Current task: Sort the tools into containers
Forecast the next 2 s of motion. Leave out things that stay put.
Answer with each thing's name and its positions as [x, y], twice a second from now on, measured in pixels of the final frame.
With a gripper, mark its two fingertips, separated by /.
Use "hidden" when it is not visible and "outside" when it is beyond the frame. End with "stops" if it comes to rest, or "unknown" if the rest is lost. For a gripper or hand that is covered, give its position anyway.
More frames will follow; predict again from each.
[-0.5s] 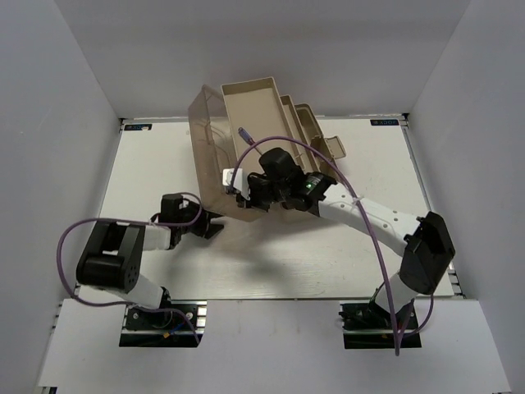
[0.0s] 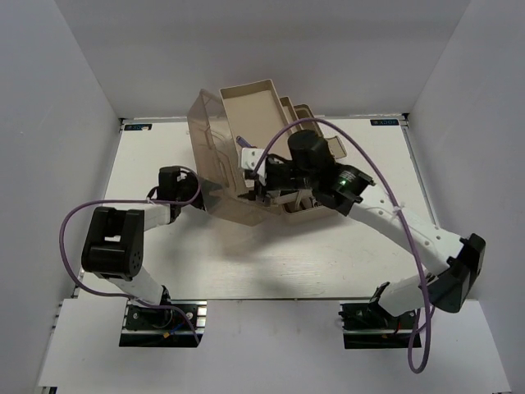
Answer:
beige toolbox with translucent lid: [263, 154] [281, 149] [296, 149] [306, 152] [299, 151]
blue-handled screwdriver: [251, 151] [278, 152] [289, 154] [297, 162] [290, 161]
robot's left gripper: [221, 197]/[224, 186] [219, 149]/[224, 139] [264, 119]/[269, 112] [238, 131]/[253, 121] [221, 189]/[238, 178]
robot's right gripper: [237, 194]/[239, 170] [328, 98]/[328, 98] [352, 151]/[363, 151] [351, 164]/[360, 164] [334, 174]/[340, 173]

